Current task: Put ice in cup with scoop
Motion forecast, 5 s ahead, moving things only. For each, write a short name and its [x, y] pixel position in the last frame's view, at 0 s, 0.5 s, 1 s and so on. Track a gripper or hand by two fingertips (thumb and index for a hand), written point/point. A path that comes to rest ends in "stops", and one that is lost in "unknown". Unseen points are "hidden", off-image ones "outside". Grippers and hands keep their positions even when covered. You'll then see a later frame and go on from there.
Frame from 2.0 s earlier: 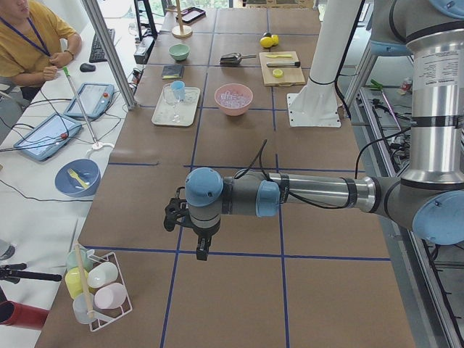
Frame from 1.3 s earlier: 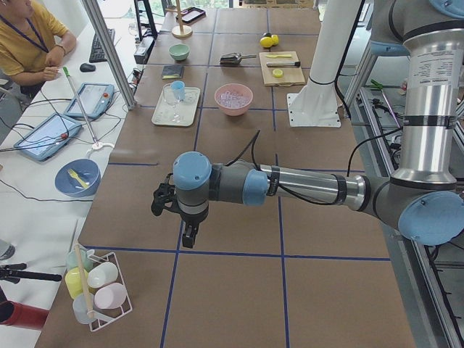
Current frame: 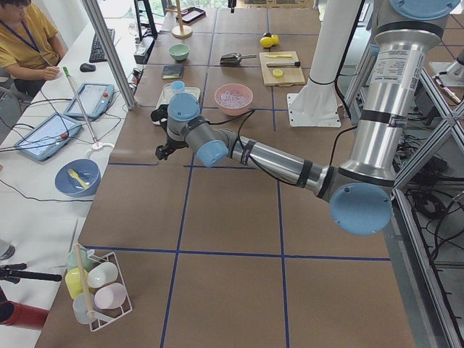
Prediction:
left gripper: [159, 159]/[162, 154] [183, 143]/[195, 139] [207, 127]/[228, 125] [220, 117]/[247, 117] [222, 115]/[247, 114] stops
right gripper: [232, 13]/[232, 10] [234, 18]/[234, 14] [235, 22]/[235, 19] [238, 30]/[238, 26] [243, 41]/[243, 37] [248, 53]/[248, 49] [250, 59]/[250, 55] [251, 60]/[251, 56] [251, 57]/[251, 55] [249, 52]/[249, 49] [248, 46]/[248, 44]
hand on the left: [58, 67]/[59, 71] [48, 53]/[47, 55] [37, 38]/[34, 39] [30, 31]/[26, 30] [26, 31]/[25, 28] [22, 31]/[23, 27] [21, 33]/[23, 28] [21, 36]/[24, 31] [24, 36]/[27, 32] [32, 36]/[38, 35] [41, 40]/[48, 41]

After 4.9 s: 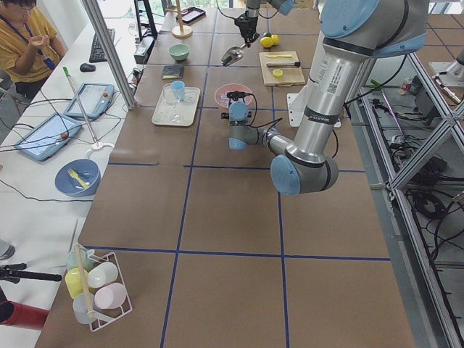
metal scoop: [234, 54] [239, 58] [243, 64] [243, 71] [243, 76] [242, 80] [242, 84] [241, 87] stops
right gripper: [248, 46]/[248, 44] [252, 46]/[251, 45] [254, 49]/[251, 48] [252, 55]/[250, 53] [250, 62]/[247, 60] [247, 69]/[244, 68] [245, 74]/[242, 73] [245, 78]/[242, 77] [245, 81]/[242, 79] [248, 82]/[245, 80] [249, 82]/[246, 80]
hand on the left: [40, 37]/[48, 38] [48, 59]/[52, 62] [49, 73]/[51, 76] [47, 76]/[48, 80] stops

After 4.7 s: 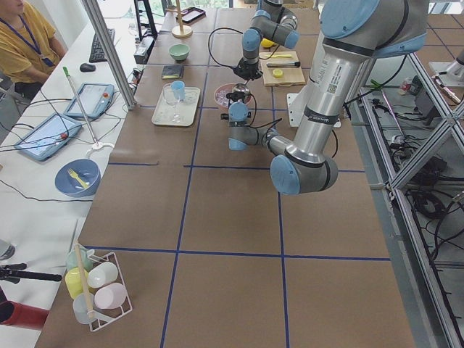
metal scoop: [241, 91] [240, 90] [239, 90] [236, 86] [231, 80] [217, 74] [203, 68] [193, 64] stops
right gripper: [249, 82]/[246, 80] [249, 82]/[247, 80] [250, 81]/[248, 80] [250, 78]/[248, 77] [249, 74]/[247, 72] [236, 68]/[234, 66] [223, 61]/[221, 59] [213, 55]/[211, 53] [210, 53]/[209, 51] [208, 52]/[207, 49] [207, 48]/[206, 46]

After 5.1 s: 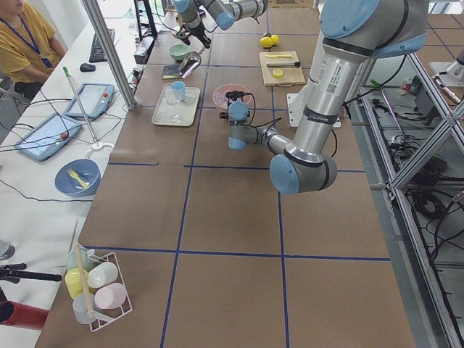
metal scoop: [191, 63] [197, 53] [203, 44] [208, 34] [219, 41] [231, 50] [234, 54] [236, 59] stops
left gripper: [223, 112]/[246, 111] [223, 112]/[246, 111] [223, 112]/[246, 111] [223, 112]/[246, 111] [222, 113]/[246, 112] [221, 114]/[246, 112] [221, 114]/[246, 113] [220, 114]/[246, 113] [202, 120]/[219, 116] [182, 127]/[192, 119] [167, 148]/[173, 139]
right gripper: [207, 48]/[206, 46] [214, 42]/[213, 40] [221, 37]/[220, 34] [228, 32]/[227, 29] [239, 41]/[238, 38] [249, 51]/[249, 48] [250, 57]/[250, 53] [251, 61]/[251, 56] [244, 45]/[244, 40] [237, 27]/[237, 23] [233, 17]/[233, 13]

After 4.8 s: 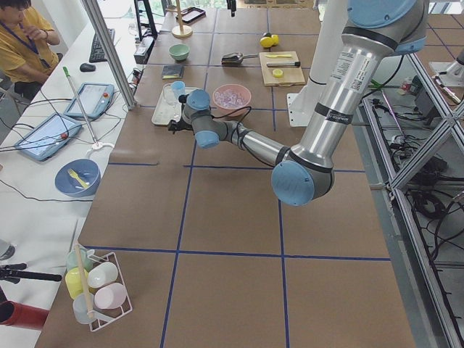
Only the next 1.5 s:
left gripper: [170, 130]/[175, 120] [164, 174]/[170, 168] [158, 218]/[166, 216] [155, 241]/[163, 241]

